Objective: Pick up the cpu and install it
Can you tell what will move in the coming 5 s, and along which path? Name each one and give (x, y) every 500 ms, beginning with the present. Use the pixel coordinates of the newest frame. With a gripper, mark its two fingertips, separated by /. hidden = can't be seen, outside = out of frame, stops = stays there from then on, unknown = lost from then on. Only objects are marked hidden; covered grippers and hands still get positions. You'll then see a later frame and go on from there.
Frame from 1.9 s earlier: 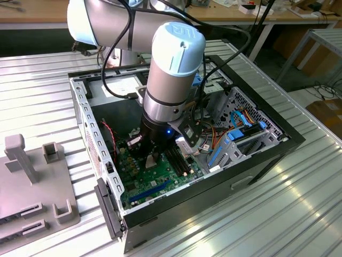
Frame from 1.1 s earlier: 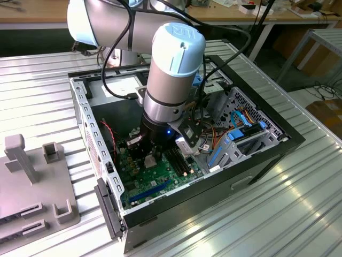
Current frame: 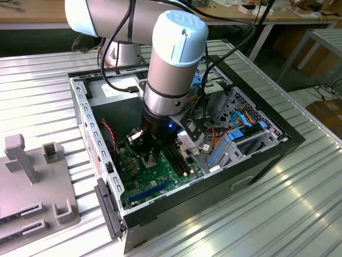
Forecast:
gripper: (156, 155)/(144, 159) (152, 156)/(148, 158) (150, 157)/(150, 157) (150, 157)/(150, 157) (150, 157)/(150, 157) (150, 157)/(150, 157) (154, 156)/(154, 156) (155, 150)/(155, 150) (157, 143)/(157, 143) (157, 142)/(157, 143) (162, 141)/(161, 141)

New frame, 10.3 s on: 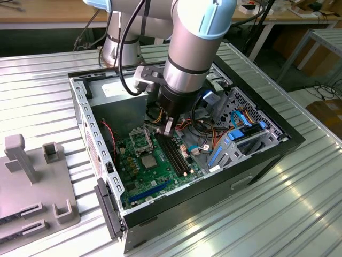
gripper: (164, 137)/(164, 138) (165, 135)/(165, 135) (165, 133)/(165, 133) (164, 131)/(164, 131) (163, 130)/(163, 131) (163, 131)/(163, 131) (163, 131)/(163, 131) (161, 131)/(161, 131) (153, 129)/(153, 129) stops

